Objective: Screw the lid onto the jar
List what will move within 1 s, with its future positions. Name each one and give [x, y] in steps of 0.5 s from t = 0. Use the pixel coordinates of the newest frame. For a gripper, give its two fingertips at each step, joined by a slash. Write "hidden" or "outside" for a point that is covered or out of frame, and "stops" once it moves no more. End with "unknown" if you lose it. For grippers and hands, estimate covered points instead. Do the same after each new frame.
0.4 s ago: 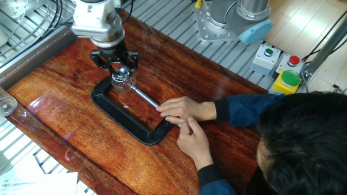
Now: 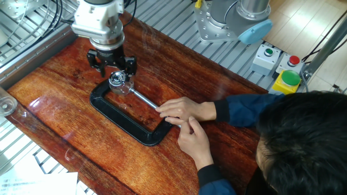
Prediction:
gripper: [125, 80]/[101, 75] [128, 81]/[103, 75] [134, 72]/[123, 70]

